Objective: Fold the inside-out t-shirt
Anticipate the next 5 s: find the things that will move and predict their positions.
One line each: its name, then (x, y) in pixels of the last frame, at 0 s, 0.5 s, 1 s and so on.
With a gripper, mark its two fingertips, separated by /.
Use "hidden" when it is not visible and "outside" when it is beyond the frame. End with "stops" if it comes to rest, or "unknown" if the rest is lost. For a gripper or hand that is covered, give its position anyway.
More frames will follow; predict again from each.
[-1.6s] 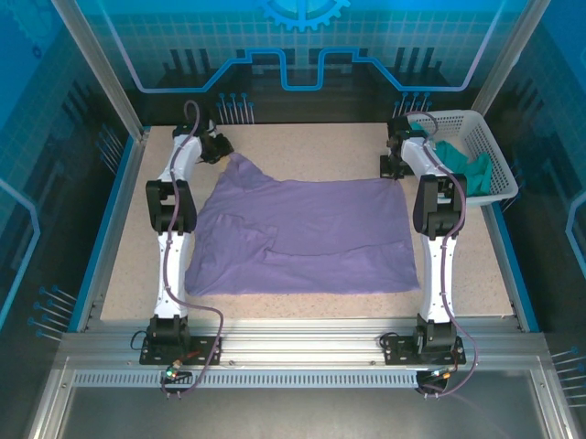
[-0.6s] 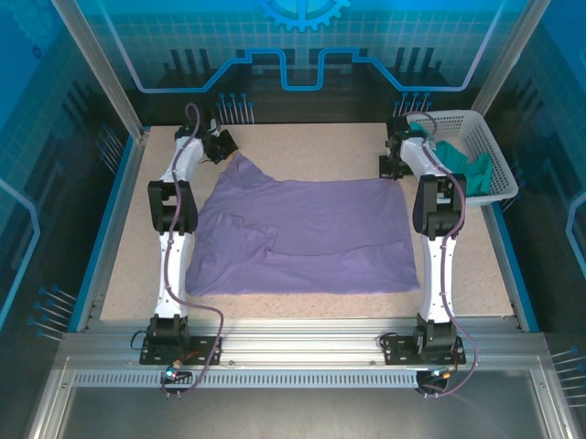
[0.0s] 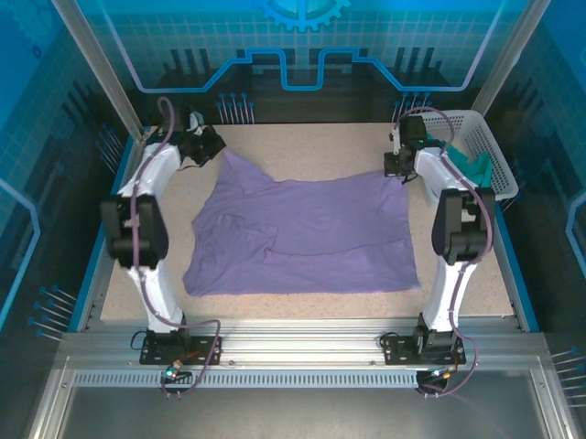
purple t-shirt: (299, 233) (300, 242) (301, 252) stops
robot's left gripper: (224, 148)/(224, 147) (203, 176)/(203, 176) (199, 210)/(200, 209) (201, 240)/(201, 240) (203, 236)/(203, 236) (205, 234)/(205, 234) (205, 236)/(205, 235) (204, 247)/(205, 246) (193, 256)/(205, 242) (191, 244)/(212, 225) (193, 250)/(217, 231)
robot's right gripper: (394, 169)/(394, 169) (407, 193)/(407, 193) (411, 215)/(412, 215) (374, 235)/(391, 231) (238, 263)/(258, 236) (222, 249)/(245, 226) (250, 238)/(262, 226) (264, 257)/(264, 256) (276, 278)/(283, 259) (260, 259)/(267, 253) (266, 264)/(271, 260)

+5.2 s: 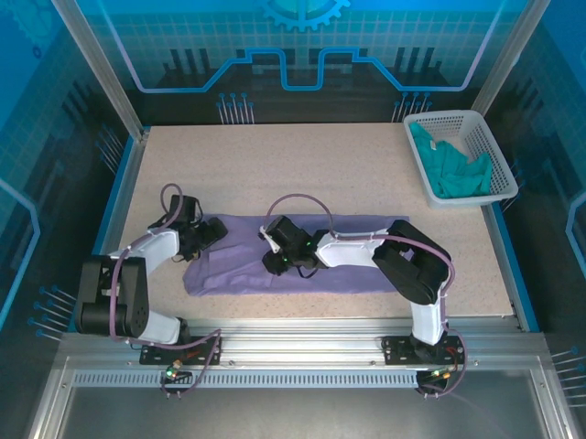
purple t-shirt: (301, 254) (306, 254) (303, 252) (258, 233) (260, 228) (277, 228) (280, 227) (281, 227) (282, 227) (291, 234) (300, 242)
robot's left gripper: (200, 249)/(222, 234) (233, 251)/(239, 247) (220, 237)/(221, 236) (153, 199)/(155, 198) (241, 205)/(242, 205) (293, 209)/(313, 204) (287, 244)/(306, 238) (342, 243)/(358, 241) (259, 196)/(274, 187) (250, 226)/(265, 216) (253, 220)/(271, 211)
robot's right gripper: (268, 263)/(273, 259) (269, 263)/(274, 259) (282, 244)/(294, 237) (321, 235)/(335, 231) (337, 232)/(352, 228) (342, 233)/(358, 230) (322, 202)/(339, 204) (326, 174)/(336, 177) (322, 217)/(335, 218) (314, 219)/(327, 223) (318, 184)/(336, 184)

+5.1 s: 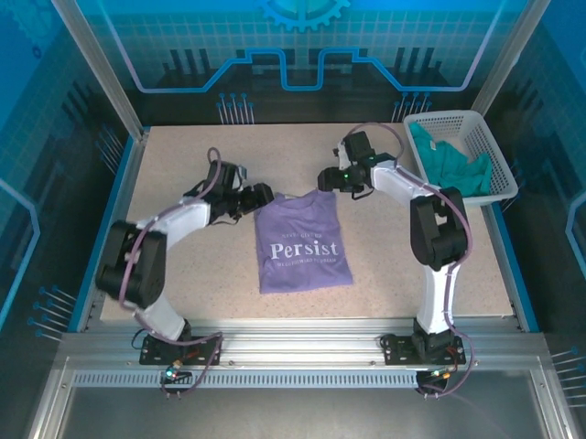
purple t-shirt: (301, 243) (301, 243) (301, 243) (305, 235) (299, 155) (302, 195) (300, 213) (296, 227) (298, 225) (258, 210) (189, 186)
robot's left gripper: (252, 208)/(271, 198) (260, 210)/(276, 203) (263, 211)/(269, 208) (267, 209)/(267, 209) (263, 130)/(264, 130) (272, 194)/(272, 194) (273, 233)/(273, 233) (248, 223)/(258, 219) (250, 236)/(269, 227) (260, 215)/(261, 215) (159, 183)/(161, 183)
robot's right gripper: (322, 186)/(340, 186) (317, 201)/(335, 201) (313, 206)/(321, 206) (319, 202)/(319, 202) (325, 124)/(325, 124) (327, 181)/(327, 181) (330, 223)/(331, 223) (313, 201)/(322, 201) (326, 208)/(342, 206) (330, 218)/(345, 217) (331, 218)/(346, 217)

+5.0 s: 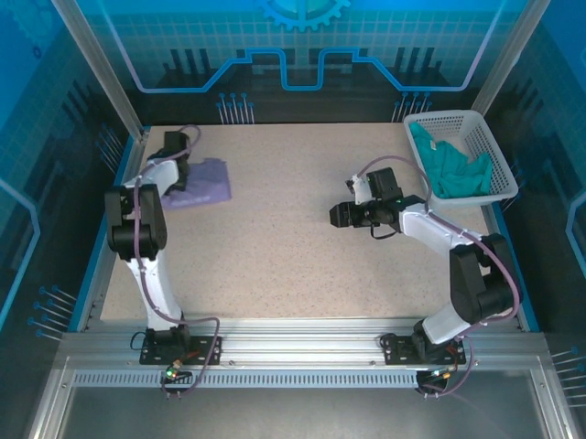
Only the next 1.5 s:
purple t-shirt: (189, 186) (167, 184) (159, 184) (159, 184)
robot's left gripper: (161, 183)/(162, 183) (126, 161)/(157, 165) (156, 235)/(188, 224) (186, 214)/(216, 211)
robot's right gripper: (331, 218)/(346, 217) (339, 214)/(365, 211) (381, 221)/(414, 216) (381, 210)/(413, 206)

